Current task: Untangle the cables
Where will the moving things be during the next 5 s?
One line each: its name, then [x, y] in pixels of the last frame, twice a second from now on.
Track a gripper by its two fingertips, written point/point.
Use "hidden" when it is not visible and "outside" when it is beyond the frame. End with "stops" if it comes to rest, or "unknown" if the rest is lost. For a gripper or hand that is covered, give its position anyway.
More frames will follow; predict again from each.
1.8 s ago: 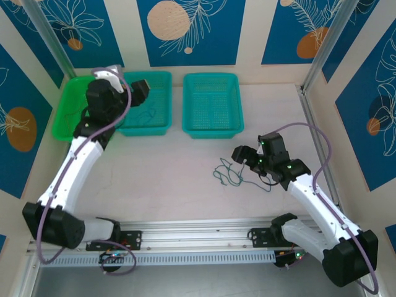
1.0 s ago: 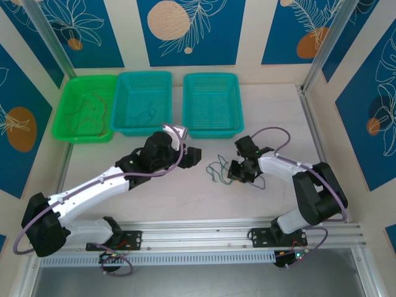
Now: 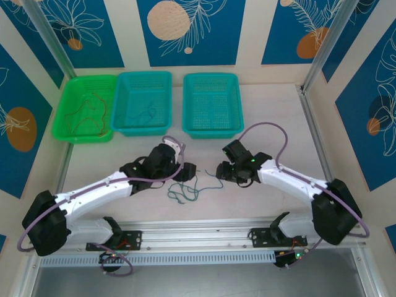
blue cable: [207, 186] [205, 183] [208, 180] [214, 176] [203, 149] [192, 127] [177, 124] [162, 121] [153, 119] stops
green cable: [187, 187] [188, 184] [186, 182] [182, 180] [178, 179] [174, 178] [174, 178] [174, 178] [174, 178] [174, 178] [171, 177]
green cable: [182, 193] [183, 190] [183, 188] [183, 186] [180, 186] [178, 186] [178, 186] [178, 186] [178, 186] [178, 186] [173, 184]
robot's left gripper: [179, 164]/[194, 168] [174, 176]/[189, 179] [173, 180]/[188, 180] [169, 181]/[176, 180] [155, 178]/[169, 176] [155, 151]/[171, 157] [142, 149]/[162, 154] [138, 154]/[160, 158] [156, 159]/[174, 162] [171, 161]/[184, 162] [182, 167]/[184, 167]
robot's right gripper: [220, 174]/[230, 176] [219, 183]/[224, 183] [223, 180]/[223, 180] [235, 173]/[235, 173] [247, 165]/[247, 165] [196, 118]/[197, 118] [166, 111]/[167, 111] [166, 112]/[175, 108] [207, 146]/[216, 143] [198, 182]/[206, 179] [187, 188]/[197, 185]

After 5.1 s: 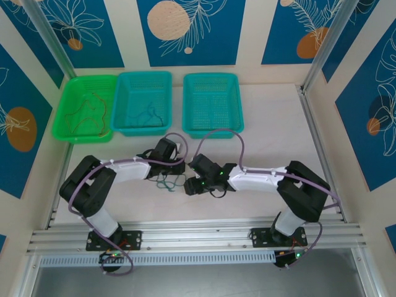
green cable: [170, 177] [170, 177] [172, 172] [193, 168] [218, 159] [204, 169] [194, 184] [196, 185] [197, 186] [196, 178] [190, 167]
green cable: [173, 183] [173, 183] [177, 179] [208, 175] [226, 174] [208, 184] [192, 196] [193, 197] [194, 197] [200, 193] [207, 187]
robot's left gripper: [183, 167]/[183, 167] [185, 168]/[185, 168] [181, 159]/[181, 159] [156, 162]/[156, 162] [150, 164]/[150, 164] [166, 164]/[177, 162] [175, 171]/[190, 172] [192, 170]/[204, 170] [203, 172]/[210, 171] [204, 169]/[204, 169] [189, 144]/[189, 144]
robot's right gripper: [188, 188]/[197, 185] [183, 180]/[191, 178] [190, 177]/[190, 177] [222, 178]/[223, 179] [244, 178]/[244, 178] [217, 184]/[217, 184] [203, 191]/[203, 191] [206, 193]/[207, 193] [209, 194]/[209, 194] [212, 192]/[212, 192] [222, 187]/[222, 187]

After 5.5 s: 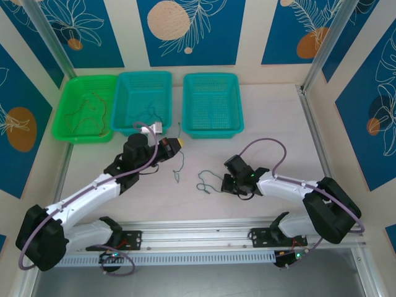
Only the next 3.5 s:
green cable: [181, 158] [195, 118] [209, 106] [215, 114] stops
green cable: [209, 183] [211, 182] [216, 164] [218, 135] [209, 118] stops
robot's left gripper: [182, 141]/[182, 141] [204, 85]/[204, 85] [197, 96]/[210, 94] [160, 119]/[175, 122] [140, 149]/[161, 155] [121, 154]/[145, 159] [116, 151]/[138, 153] [120, 145]/[140, 147]
robot's right gripper: [226, 187]/[226, 187] [227, 187]/[228, 187] [230, 185]/[230, 185] [234, 125]/[235, 125] [221, 109]/[229, 111] [265, 130]/[279, 136] [256, 141]/[277, 144] [251, 138]/[271, 138]

